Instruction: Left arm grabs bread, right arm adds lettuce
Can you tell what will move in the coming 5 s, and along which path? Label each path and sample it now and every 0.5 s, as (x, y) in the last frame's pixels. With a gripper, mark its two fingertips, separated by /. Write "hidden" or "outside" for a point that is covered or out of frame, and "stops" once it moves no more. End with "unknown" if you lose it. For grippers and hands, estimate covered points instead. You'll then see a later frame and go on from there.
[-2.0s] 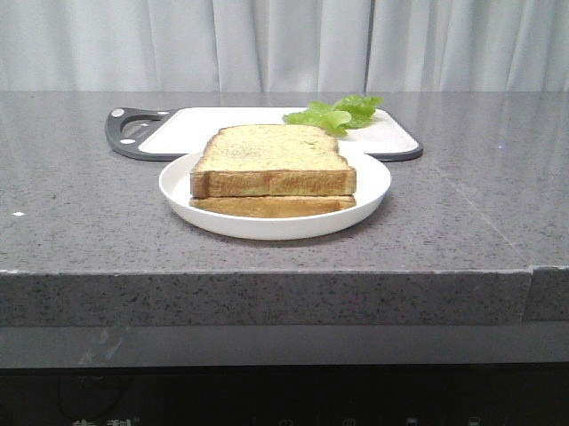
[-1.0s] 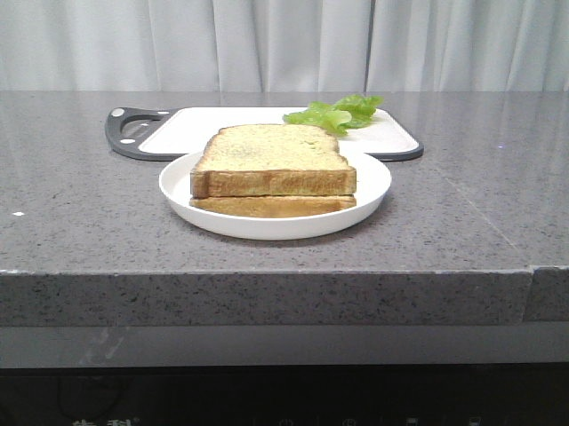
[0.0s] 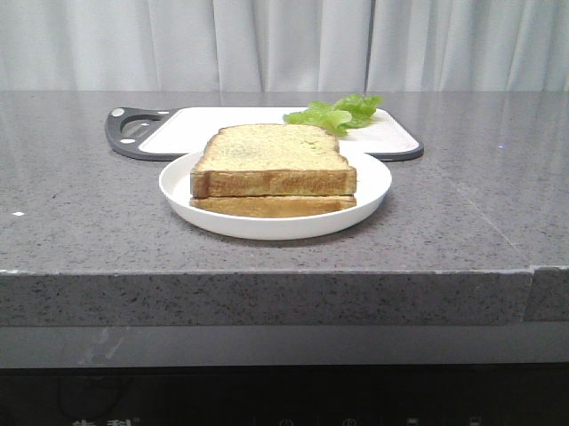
slice of toast bread: (273, 161) (273, 161) (273, 161) (273, 160) (274, 160) (275, 160) (266, 149) (193, 42) (33, 49) (16, 76) (16, 76)
robot's left gripper: outside outside outside (112, 96)/(151, 77) (196, 158)/(232, 140) (209, 175)/(240, 159) (222, 154)/(227, 152) outside outside outside outside
robot's right gripper: outside outside outside outside outside outside outside outside outside outside (424, 52)/(460, 71)

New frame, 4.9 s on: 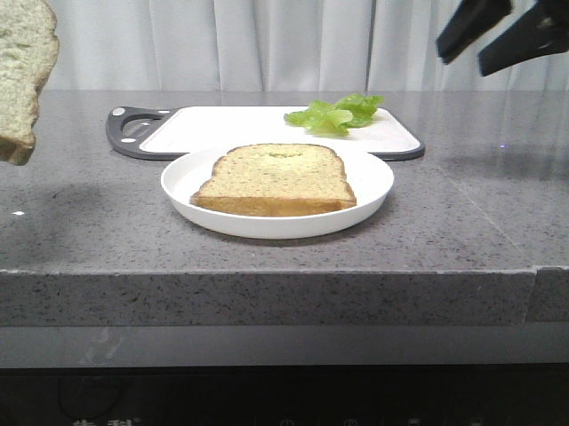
slice of toast bread: (16, 76) (16, 76) (16, 76) (16, 76) (16, 76) (16, 76) (16, 76) (21, 67) (61, 42) (177, 63) (259, 104)
green lettuce leaf: (335, 114) (328, 114) (317, 114) (309, 109) (284, 11) (258, 44) (265, 109) (272, 150) (273, 155) (273, 155) (273, 161)
robot's left gripper: outside outside outside outside outside outside outside outside outside outside (214, 102)/(216, 98)
robot's right gripper: (442, 52)/(478, 70) (364, 78)/(398, 102) (321, 98)/(348, 115) (334, 104)/(338, 107) outside/(331, 2) (305, 39)/(307, 42) (295, 97)/(297, 99) (303, 118)/(321, 124) (380, 53)/(410, 62) outside outside/(549, 18)

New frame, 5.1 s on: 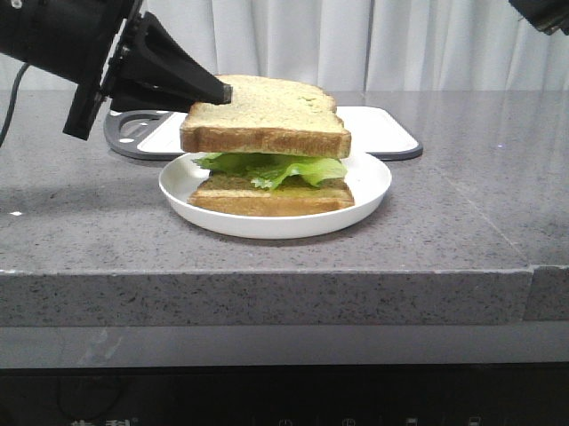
slice of toast bread: (265, 118) (276, 134) stops
robot's left gripper: (216, 110)/(218, 105) (202, 132)/(225, 93) (33, 26)/(70, 2) outside outside outside outside outside outside outside outside
robot's right gripper: (511, 2)/(551, 19) (531, 12)/outside outside outside outside outside outside outside outside outside outside

